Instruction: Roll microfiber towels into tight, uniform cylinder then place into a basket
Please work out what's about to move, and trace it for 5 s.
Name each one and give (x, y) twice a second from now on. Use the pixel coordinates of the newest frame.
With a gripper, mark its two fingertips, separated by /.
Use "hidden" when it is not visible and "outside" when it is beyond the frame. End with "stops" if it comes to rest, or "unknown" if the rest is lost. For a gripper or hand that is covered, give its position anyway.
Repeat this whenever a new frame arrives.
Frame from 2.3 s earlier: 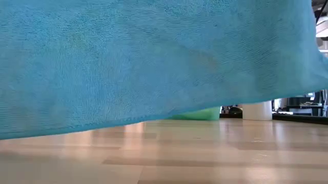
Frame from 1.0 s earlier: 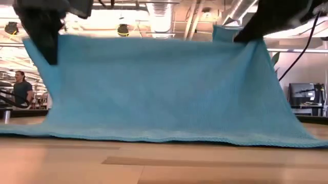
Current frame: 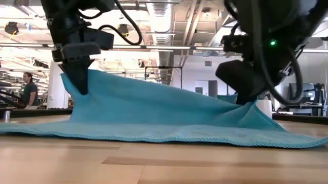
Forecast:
robot's left gripper: (83, 94)/(83, 94) (80, 95)/(80, 95) (81, 95)/(81, 95) (81, 95)/(81, 95) (80, 95)/(80, 95) (77, 96)/(77, 96) (70, 98)/(70, 98) stops
robot's right gripper: (238, 106)/(239, 105) (241, 108)/(246, 104) (248, 90)/(253, 86) (238, 95)/(244, 89) (252, 79)/(258, 71) (246, 76)/(253, 76) (220, 98)/(225, 99) (213, 123)/(218, 123) (211, 119)/(216, 118) (208, 117)/(211, 118) (210, 130)/(213, 129)

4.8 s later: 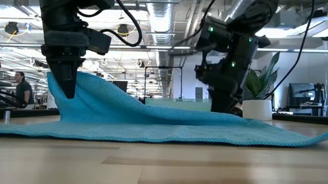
blue microfiber towel: (151, 119) (152, 119) (154, 120) (154, 120) (154, 120) (154, 119) (156, 118) (161, 114) (167, 110) (165, 105) (167, 104)
robot's left gripper: (70, 98)/(70, 98) (71, 98)/(71, 98) (84, 96)/(84, 96) (84, 96)/(84, 96) (86, 95)/(86, 95) (86, 95)/(86, 95) (87, 95)/(87, 95) (85, 89)/(85, 89) (91, 82)/(91, 82) (98, 82)/(98, 82) (92, 81)/(92, 81)
robot's right gripper: (209, 122)/(213, 122) (223, 124)/(228, 122) (233, 114)/(237, 112) (241, 77)/(246, 77) (226, 103)/(234, 102) (220, 128)/(227, 126) (228, 122)/(228, 121) (227, 91)/(227, 91) (236, 70)/(236, 70) (231, 68)/(231, 68) (238, 65)/(238, 65)

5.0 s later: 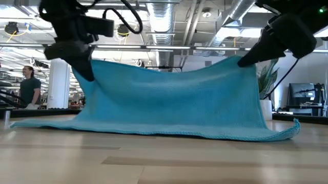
blue microfiber towel: (167, 104) (165, 107) (164, 108) (162, 107) (159, 108) (155, 114) (153, 119) (151, 121) (148, 124) stops
robot's left gripper: (92, 81)/(92, 81) (100, 79)/(100, 79) (106, 83)/(106, 83) (91, 95)/(91, 95) (66, 101)/(66, 101) (65, 109)/(65, 109) (53, 119)/(53, 119) (47, 121)/(36, 125) (43, 106)/(29, 110) (81, 97)/(73, 102) (123, 98)/(123, 101)
robot's right gripper: (238, 65)/(238, 65) (235, 80)/(235, 80) (232, 79)/(232, 79) (236, 75)/(236, 74) (247, 80)/(246, 80) (249, 104)/(249, 104) (252, 112)/(251, 112) (261, 119)/(254, 115) (276, 113)/(260, 112) (241, 79)/(232, 77) (226, 80)/(224, 75)

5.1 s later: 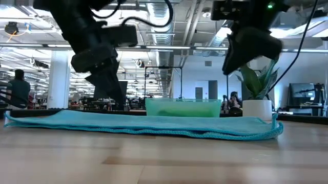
blue microfiber towel: (148, 124) (148, 124) (143, 123) (141, 122) (144, 123) (120, 126) (105, 128) stops
robot's left gripper: (123, 101)/(124, 103) (117, 122)/(118, 126) (119, 110)/(120, 115) (176, 94)/(180, 95) (196, 119)/(202, 120) (131, 150)/(122, 150) (96, 81)/(90, 86) (82, 88)/(81, 91) (107, 85)/(107, 85) (115, 97)/(116, 97) (113, 119)/(113, 119)
robot's right gripper: (225, 76)/(224, 71) (220, 66)/(221, 63) (228, 66)/(228, 63) (237, 54)/(239, 52) (234, 44)/(237, 43) (233, 46)/(236, 44) (232, 45)/(235, 43) (230, 45)/(233, 44) (230, 45)/(232, 43) stops

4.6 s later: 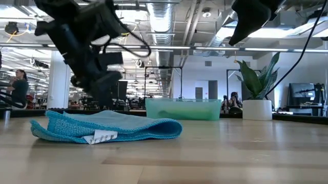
blue microfiber towel: (105, 128) (104, 129) (92, 137) (86, 143) (85, 144) (85, 144) (85, 144) (97, 142) (112, 139) (123, 138) (117, 140)
robot's left gripper: (113, 107)/(113, 107) (117, 122)/(117, 123) (154, 127)/(154, 127) (145, 83)/(146, 83) (88, 8)/(88, 7) (50, 27)/(48, 26) (49, 56)/(23, 48) outside (43, 146)/outside (66, 139)/(35, 139) (89, 135)/(79, 131)
robot's right gripper: (230, 45)/(232, 43) (227, 46)/(230, 45) (226, 47)/(229, 45) (228, 45)/(231, 43) (219, 14)/(221, 17) (205, 1)/(201, 7) (184, 21)/(177, 28) (183, 16)/(163, 32) (179, 58)/(158, 64) (252, 138)/(198, 129) (243, 166)/(201, 152)

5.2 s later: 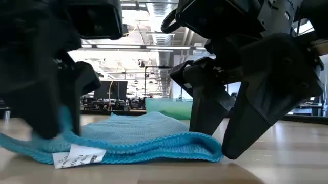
blue microfiber towel: (114, 140) (106, 136) (104, 137) (101, 137) (126, 136) (131, 86) (132, 92) (133, 98) (135, 105) (138, 111) (139, 115)
robot's left gripper: (76, 141)/(56, 137) (32, 104)/outside (37, 143)/outside (57, 144)/(9, 165) (57, 148)/(56, 148) (32, 57)/(32, 57) outside (94, 51)/(94, 51) (117, 66)/(117, 66) (117, 73)/(117, 73) (113, 72)/(112, 75)
robot's right gripper: (245, 173)/(202, 160) (232, 172)/(207, 164) (232, 173)/(208, 165) (226, 171)/(210, 165) (222, 163)/(221, 162) (252, 103)/(251, 103) outside (186, 76)/(186, 76) (187, 91)/(187, 91) (187, 97)/(187, 97) (185, 99)/(185, 99)

